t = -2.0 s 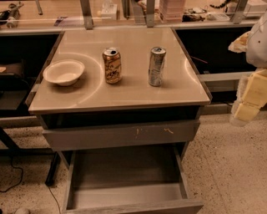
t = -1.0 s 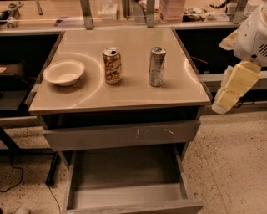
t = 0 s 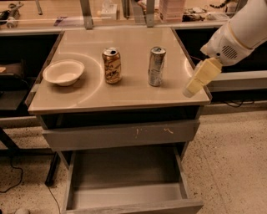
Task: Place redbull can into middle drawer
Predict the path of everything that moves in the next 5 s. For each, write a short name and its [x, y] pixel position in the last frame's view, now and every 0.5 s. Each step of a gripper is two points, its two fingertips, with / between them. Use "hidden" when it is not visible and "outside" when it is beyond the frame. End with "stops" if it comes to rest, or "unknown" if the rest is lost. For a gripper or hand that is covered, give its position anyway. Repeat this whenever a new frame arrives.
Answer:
slim silver Red Bull can: [157, 66] [157, 66] [157, 66] [157, 66] [157, 66] [157, 67] [156, 67] [156, 67] [164, 69] [175, 79] [179, 89]
robot gripper with yellow fingers: [187, 94]/[190, 81] [169, 87]/[173, 74] [162, 83]/[166, 70] [156, 80]/[160, 66] [147, 76]/[152, 63] [142, 73]/[149, 61] [143, 69]/[149, 63] [146, 67]/[150, 63] [153, 67]/[157, 62] [162, 77]/[166, 72] [166, 86]/[170, 79]

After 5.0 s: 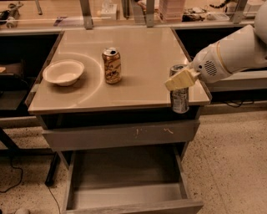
slim silver Red Bull can: [179, 89] [183, 99] [182, 122] [179, 143] [176, 147] [166, 161] [159, 165] [160, 164] [158, 165] [156, 166] [155, 167]
robot gripper with yellow fingers: [166, 86]/[170, 79] [169, 94]/[173, 88] [169, 116]/[173, 109] [166, 135]/[171, 128] [164, 139]/[169, 132] [155, 152]/[160, 146] [151, 157]/[156, 151] [151, 155]/[157, 149] [150, 156]/[157, 151] [149, 158]/[156, 153] [147, 159]/[156, 155]

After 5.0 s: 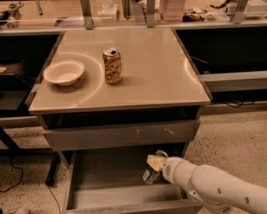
slim silver Red Bull can: [155, 167] [147, 173] [148, 172] [143, 173] [141, 172] [142, 171] [144, 170] [147, 169] stops
robot gripper with yellow fingers: [147, 159]/[156, 155] [139, 166]/[148, 161] [140, 163]/[151, 160] [136, 164]/[147, 161] [135, 163]/[146, 161] [136, 161]/[148, 160] [139, 160]/[152, 160] [140, 159]/[154, 160] stops

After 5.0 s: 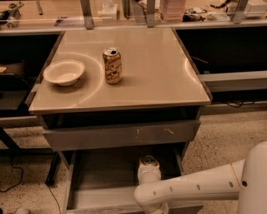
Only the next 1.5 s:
robot gripper with yellow fingers: [141, 159]/[156, 160] [138, 159]/[159, 161] [128, 158]/[169, 166] [129, 159]/[171, 166]

